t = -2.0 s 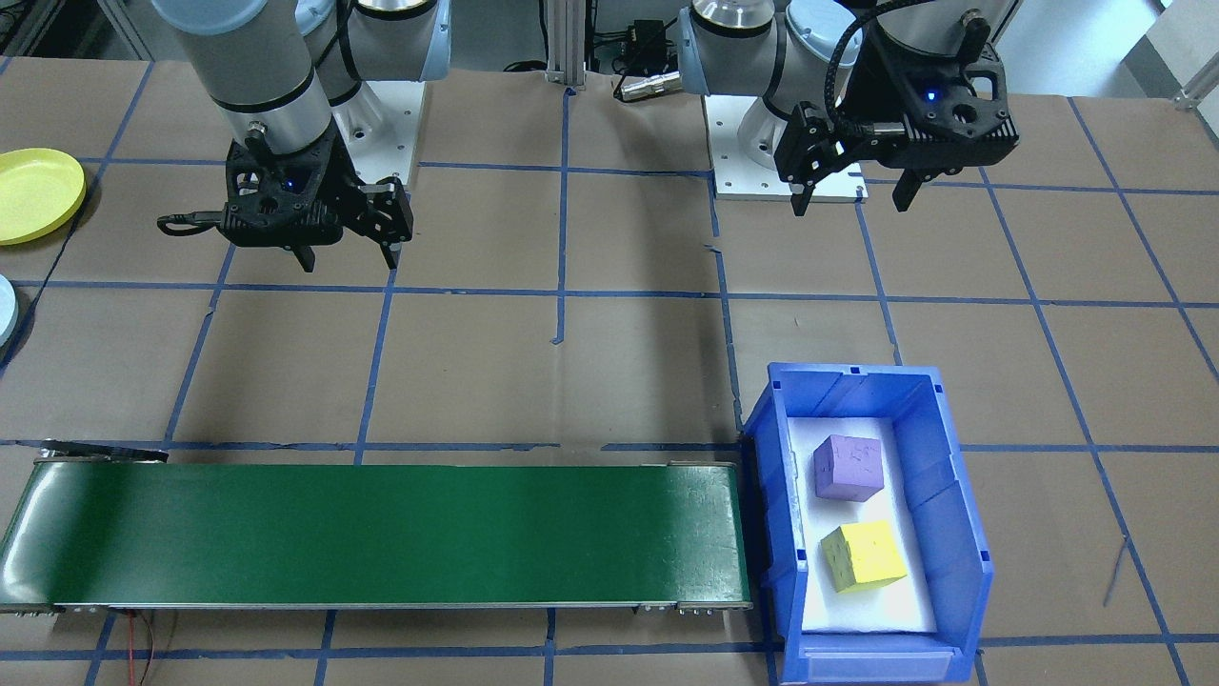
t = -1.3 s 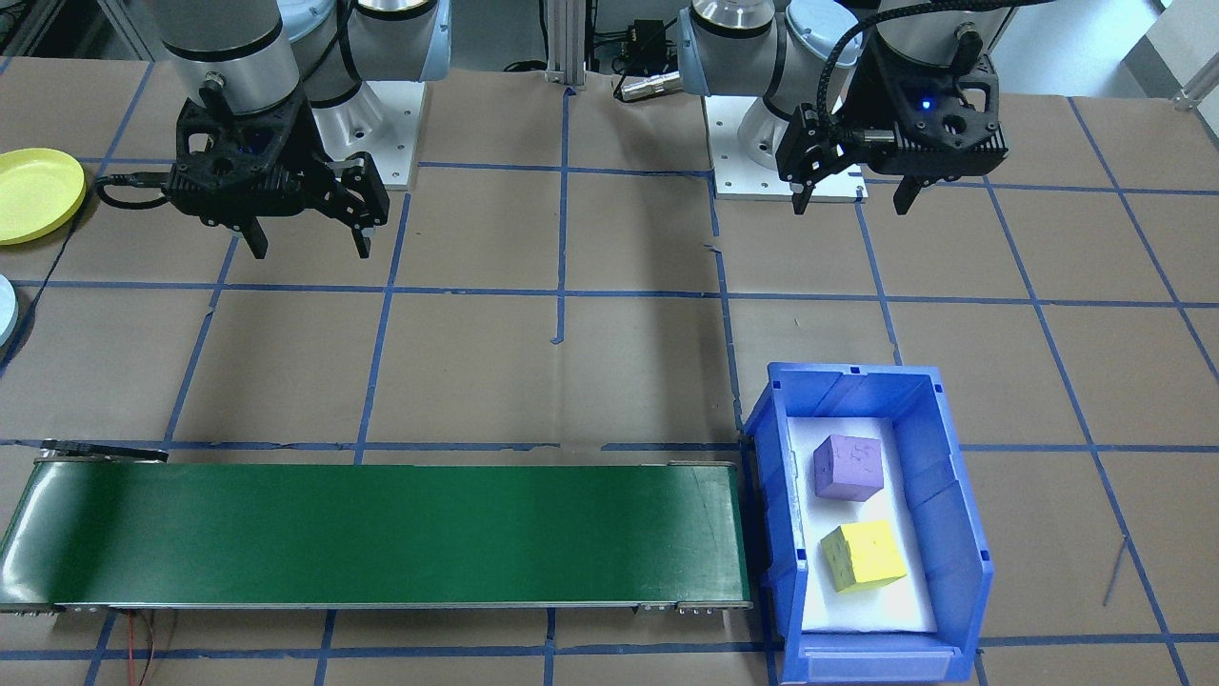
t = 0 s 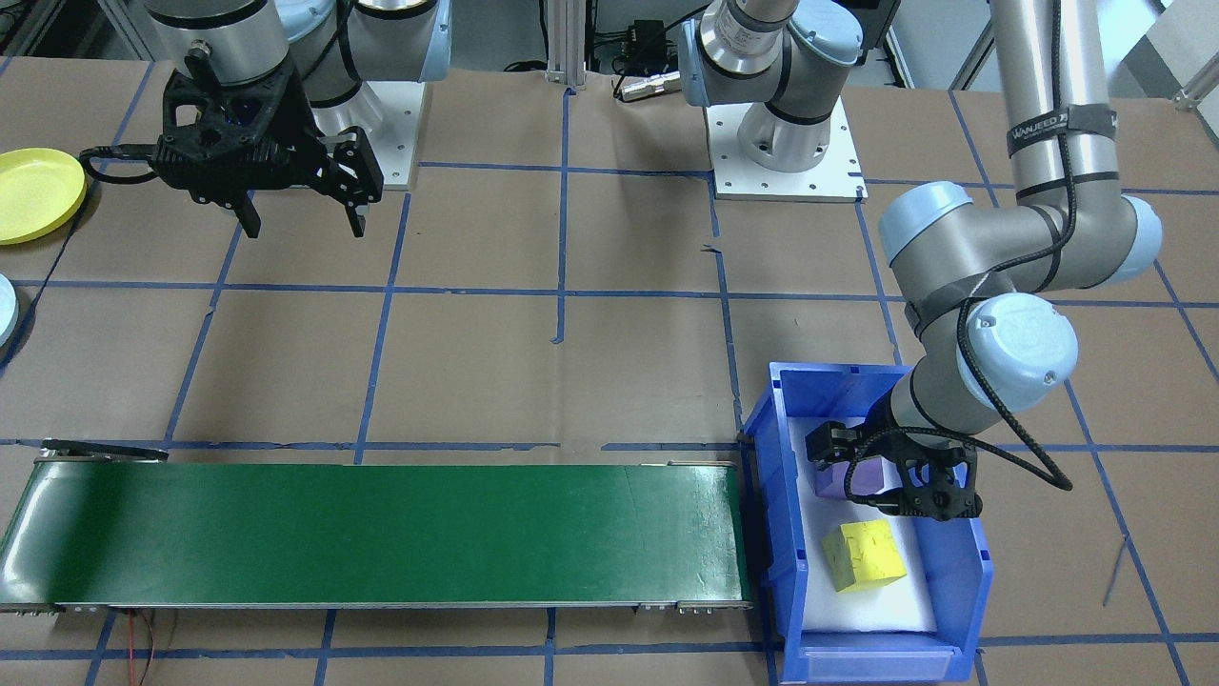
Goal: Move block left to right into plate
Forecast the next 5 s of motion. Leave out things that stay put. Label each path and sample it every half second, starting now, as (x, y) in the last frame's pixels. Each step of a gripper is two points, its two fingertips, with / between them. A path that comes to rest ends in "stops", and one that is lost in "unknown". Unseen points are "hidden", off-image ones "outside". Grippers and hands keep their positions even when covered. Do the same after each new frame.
purple cube: (848, 467) (856, 469) (836, 477) (758, 496) (696, 510) (666, 514) (635, 518) (604, 520) (573, 520) (542, 520) (512, 520)
yellow cube: (863, 556) (863, 556) (863, 556) (863, 556) (863, 556) (863, 556) (863, 556) (869, 547) (881, 529) (858, 511) (748, 490)
left gripper: (253, 236)/(358, 236) (257, 237)/(361, 237) (259, 239)/(364, 238) (260, 241)/(365, 239) (264, 256)/(368, 253) (272, 296)/(376, 290) (280, 336)/(383, 328) (290, 396)/(391, 389) (301, 474)/(400, 470) (317, 525)/(412, 525) (347, 511)/(434, 514)
right gripper: (819, 476)/(888, 482) (827, 477)/(897, 482) (807, 484)/(878, 488) (727, 502)/(798, 508) (695, 519)/(768, 526) (754, 532)/(829, 542) (813, 545)/(890, 558) (847, 543)/(925, 558) (861, 527)/(938, 542) (837, 509)/(912, 523) (720, 483)/(791, 493)

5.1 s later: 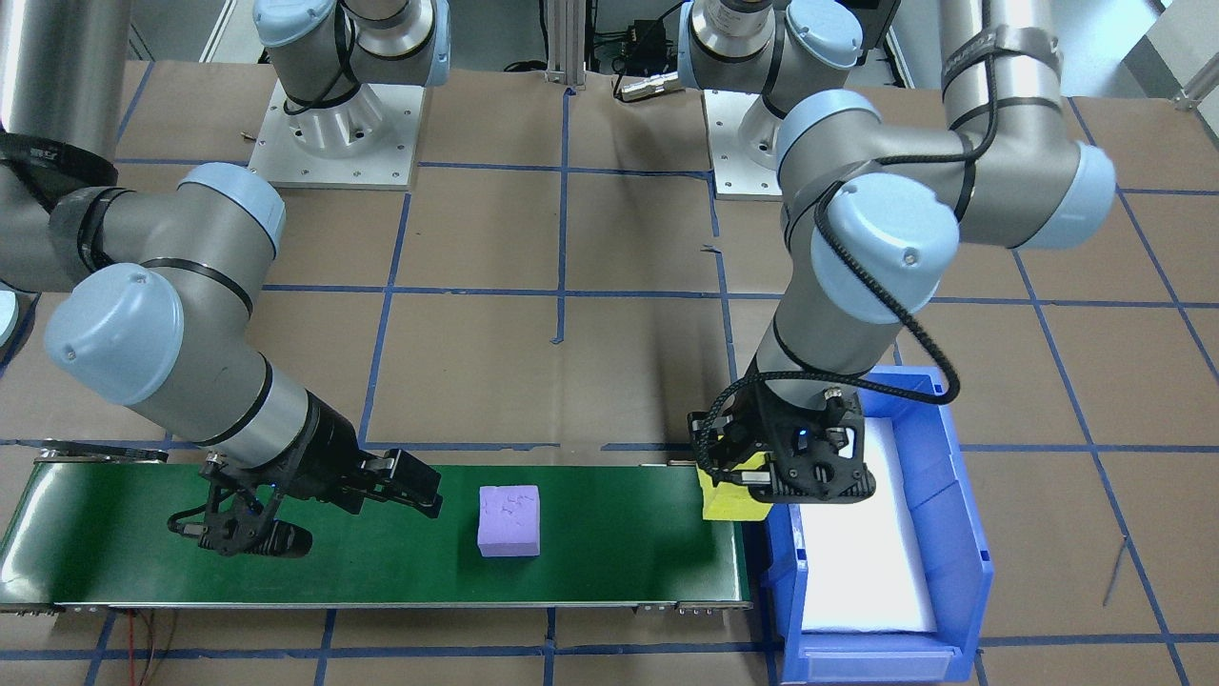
purple cube: (509, 520) (478, 520) (448, 522) (416, 523) (326, 516) (202, 504) hidden hidden hidden hidden hidden
yellow cube: (735, 488) (689, 520) (660, 523) (630, 522) (601, 522) (573, 522) (541, 522) (510, 522) (478, 522) (447, 522) (416, 522)
left gripper: (350, 509)/(436, 513) (356, 509)/(441, 513) (356, 509)/(440, 514) (360, 516)/(439, 522) (284, 517)/(360, 518) (160, 511)/(236, 506) outside outside outside outside (23, 377)/(96, 386)
right gripper: (707, 480)/(777, 490) (656, 519)/(728, 525) (663, 474)/(752, 478) (755, 355)/(856, 351) (799, 288)/(904, 284) (800, 264)/(905, 266) stops

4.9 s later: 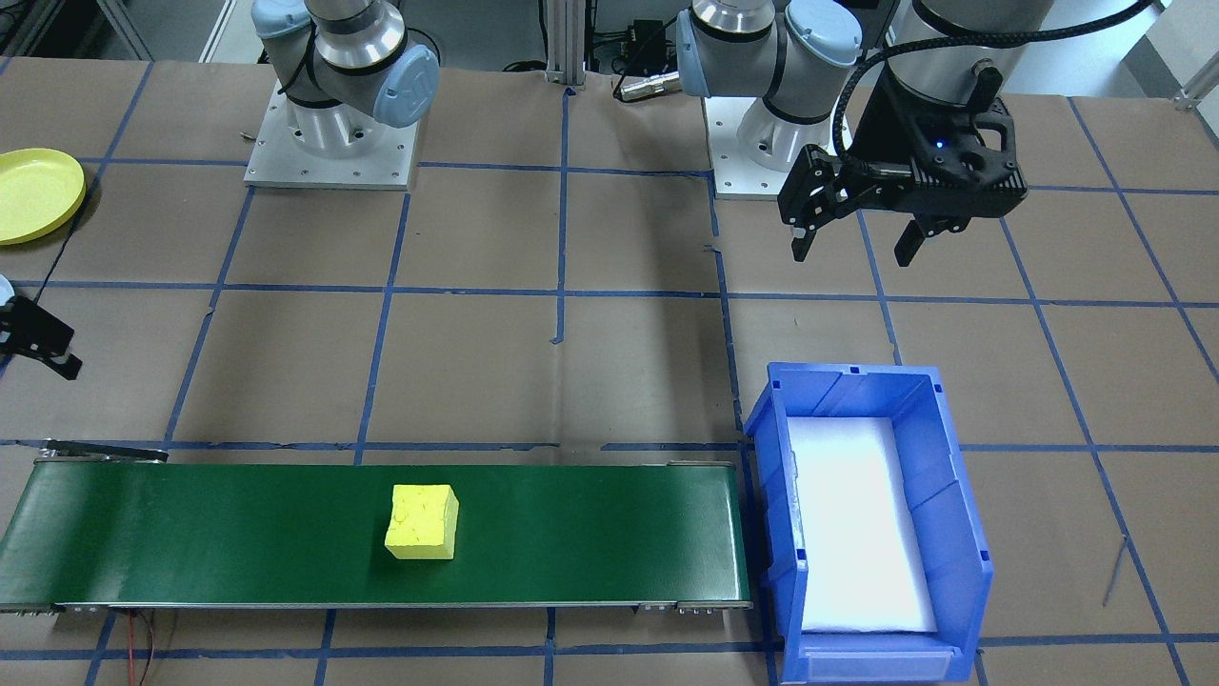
yellow cube: (421, 522) (391, 522) (360, 522) (311, 518) (261, 514) hidden hidden hidden hidden hidden (32, 187)
left gripper: (4, 366)/(76, 375) (122, 436)/(196, 441) (236, 503)/(312, 505) (218, 508)/(294, 506) (201, 512)/(277, 507) outside outside outside outside outside outside

